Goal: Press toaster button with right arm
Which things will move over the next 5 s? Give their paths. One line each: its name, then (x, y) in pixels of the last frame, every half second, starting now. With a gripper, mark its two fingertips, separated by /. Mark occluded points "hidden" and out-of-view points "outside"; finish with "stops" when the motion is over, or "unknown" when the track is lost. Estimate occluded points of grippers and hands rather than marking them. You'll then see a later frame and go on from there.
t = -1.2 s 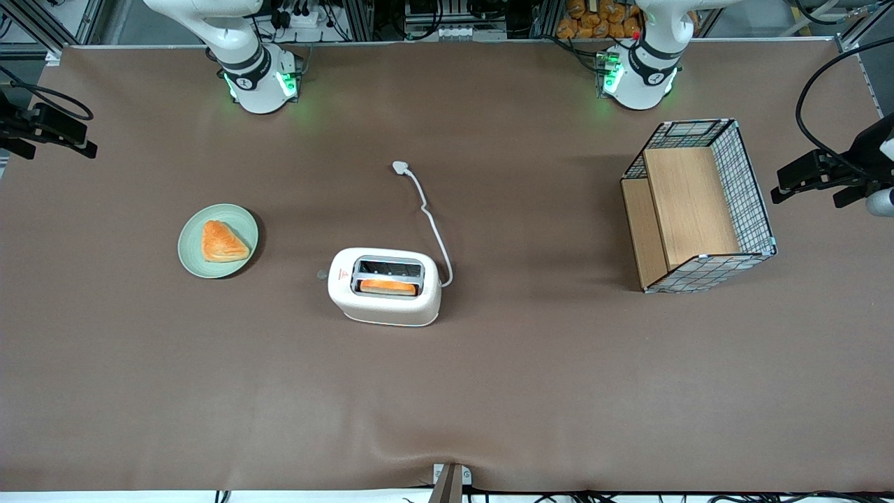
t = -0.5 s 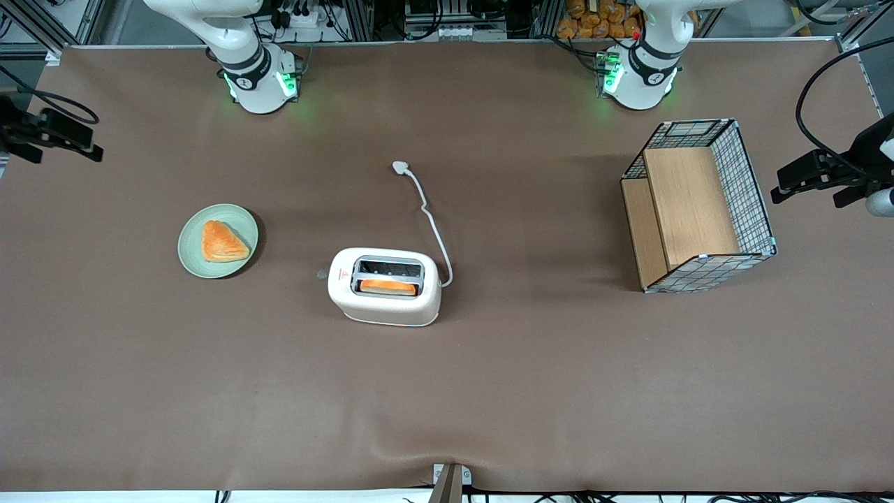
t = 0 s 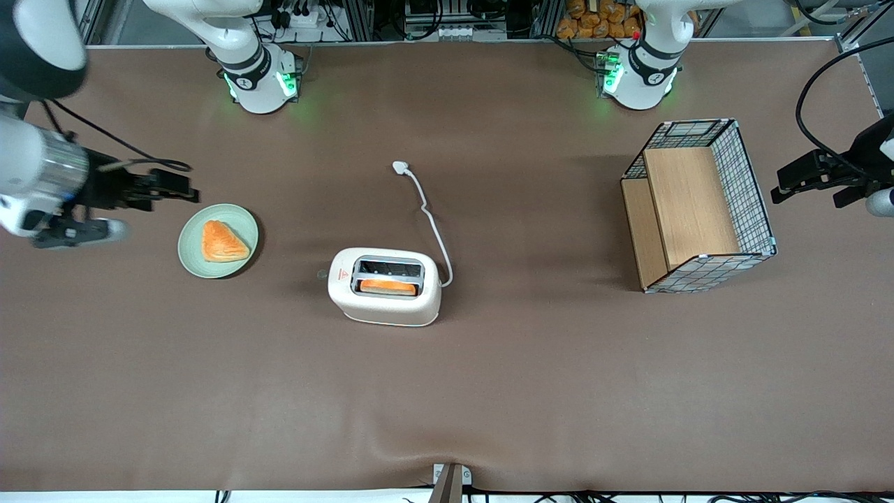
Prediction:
gripper: (155, 205)/(198, 197) (237, 215)/(274, 208) (274, 230)/(294, 227) (302, 247)/(302, 247) (315, 264)/(315, 264) (326, 269)/(327, 269) (327, 271)/(328, 271) (329, 274)/(330, 274) stops

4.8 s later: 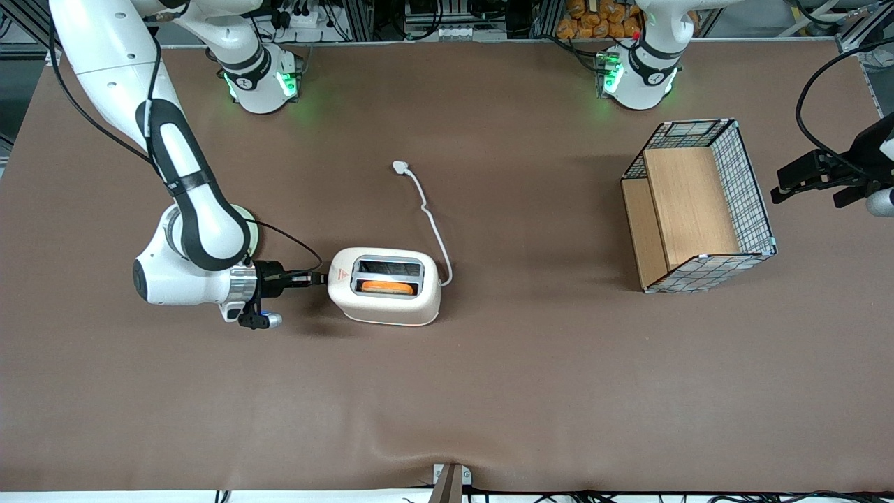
gripper: (331, 279)/(331, 279) (332, 279)/(332, 279) (332, 279)/(332, 279) (331, 281)/(331, 281) (317, 298)/(320, 297) (298, 305)/(319, 299) (221, 297)/(252, 285) (131, 253)/(173, 238) (75, 198)/(126, 192) (46, 175)/(99, 176) (43, 159)/(96, 164)

